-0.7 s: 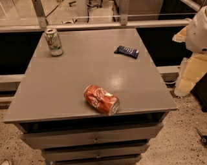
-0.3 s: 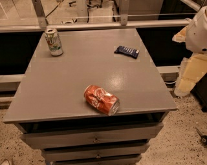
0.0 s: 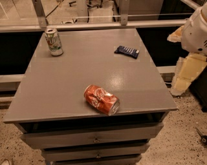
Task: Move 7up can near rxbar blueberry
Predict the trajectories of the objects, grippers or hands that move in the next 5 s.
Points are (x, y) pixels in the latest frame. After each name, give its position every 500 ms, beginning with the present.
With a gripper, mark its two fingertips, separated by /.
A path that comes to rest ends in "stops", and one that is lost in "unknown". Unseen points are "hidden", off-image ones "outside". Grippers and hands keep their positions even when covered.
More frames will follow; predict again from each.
robot gripper: (175, 93)/(169, 39) (143, 84)/(138, 35) (121, 77)/(117, 30) (109, 71)/(106, 27) (99, 67)/(102, 27) (87, 57)/(95, 23) (74, 52)/(86, 22) (61, 51)/(75, 23) (52, 52)/(65, 26) (45, 50)/(54, 31) (46, 45)/(53, 32)

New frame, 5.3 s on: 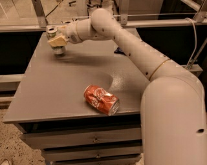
white and green 7up can: (56, 41) (75, 36) (95, 31) (108, 29) (118, 31) (122, 31) (125, 33) (129, 34) (132, 35) stops
robot gripper: (49, 43)/(56, 31) (69, 39)/(76, 26) (89, 34)/(96, 21) (101, 32)/(109, 20) (112, 33)/(120, 21) (117, 33)/(125, 22) (120, 35)/(128, 23) (121, 37)/(132, 24) (120, 41)/(138, 21) (121, 44)/(144, 20) (128, 49)/(152, 19)

